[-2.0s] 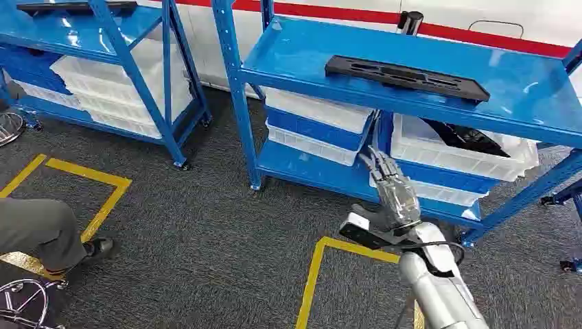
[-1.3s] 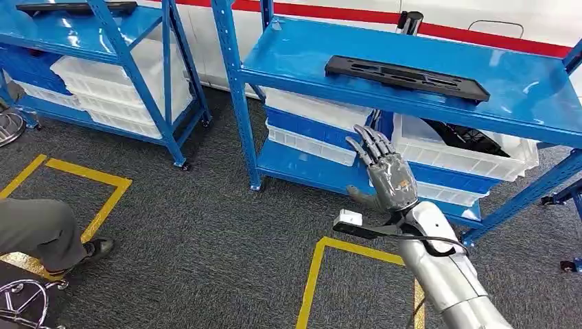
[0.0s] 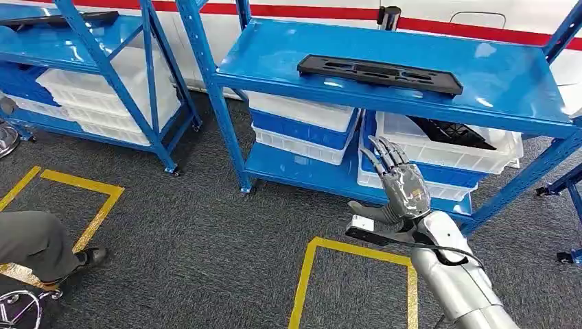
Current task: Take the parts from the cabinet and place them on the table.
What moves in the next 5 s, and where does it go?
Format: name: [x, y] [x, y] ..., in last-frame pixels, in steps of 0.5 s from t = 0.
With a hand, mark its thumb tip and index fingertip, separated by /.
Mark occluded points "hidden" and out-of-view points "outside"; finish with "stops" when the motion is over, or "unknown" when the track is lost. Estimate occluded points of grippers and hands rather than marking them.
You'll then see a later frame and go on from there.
black plastic license plate bracket: [379, 75] [371, 75] [380, 79] [367, 76] [369, 76] [370, 76] [371, 76] [340, 74] [294, 68] [288, 67] [283, 66]
right robot hand: [348, 204]/[360, 148] [349, 204]/[360, 149] [354, 201]/[366, 146] [367, 199]/[369, 151] [368, 197]/[374, 148] [369, 195]/[379, 145] [370, 194]/[384, 142] [369, 194]/[384, 140] [370, 195]/[384, 142] [373, 194]/[383, 143] [375, 193]/[382, 144]

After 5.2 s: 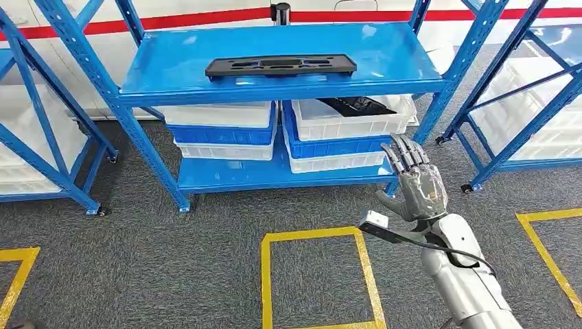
black plastic license plate bracket: [281, 65] [283, 65] [283, 65] [283, 65] [283, 65] [283, 65] [283, 66] [283, 67] [282, 70] [277, 75] [268, 82]
right robot hand: [376, 193]/[382, 144] [376, 193]/[381, 144] [376, 203]/[383, 154] [374, 206]/[378, 159] [374, 206]/[379, 158] [374, 201]/[381, 152] stops

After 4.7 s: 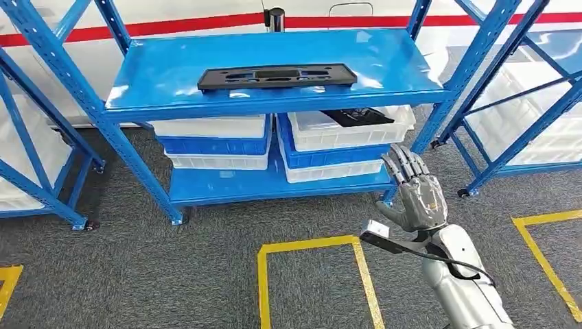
black plastic license plate bracket: [277, 77] [267, 86] [272, 95] [258, 103] [253, 112] [246, 122] [241, 131] [245, 139] [248, 147] [247, 149] [244, 149]
right robot hand: [376, 204]/[382, 155] [374, 201]/[380, 151] [370, 201]/[375, 150] [370, 202]/[372, 152] [360, 203]/[360, 154] [337, 204]/[331, 156] [309, 205]/[297, 157] [303, 205]/[291, 156] [297, 205]/[284, 155] [280, 195]/[261, 146] [260, 184]/[234, 136]

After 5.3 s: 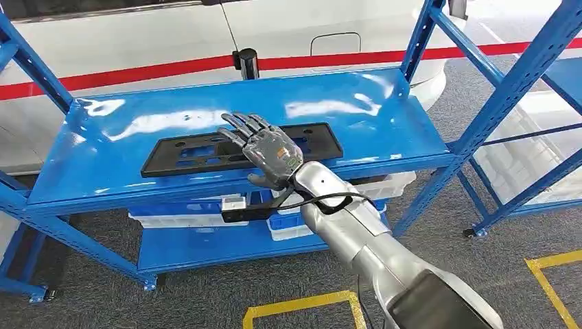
black plastic license plate bracket: [242, 149] [242, 149] [242, 149] [242, 149] [242, 149] [242, 149] [244, 142] [246, 128] [221, 83] [226, 64] [235, 67]
right robot hand: [248, 177]/[218, 130] [273, 179]/[253, 131] [299, 176]/[287, 128] [303, 173]/[291, 125] [306, 171]/[297, 121] [308, 170]/[308, 120] [310, 165]/[312, 132] [310, 156]/[306, 133] [290, 103]/[292, 85] [304, 93]/[307, 71] [315, 98]/[318, 77]

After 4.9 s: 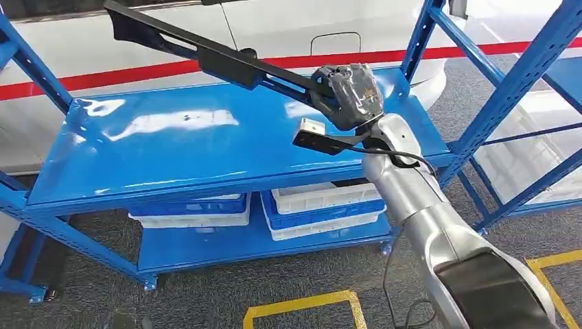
black plastic license plate bracket: [232, 65] [247, 73] [252, 75] [256, 77] [255, 79] [251, 79] [246, 79] [241, 78] [238, 79] [236, 81] [234, 85]
right robot hand: [312, 97]/[315, 76] [328, 103]/[333, 82] [331, 107]/[336, 87] [334, 111]/[338, 93] [332, 112]/[337, 93] [329, 112]/[335, 93] [327, 112]/[332, 93] [324, 113]/[328, 93] [322, 114]/[326, 94] stops

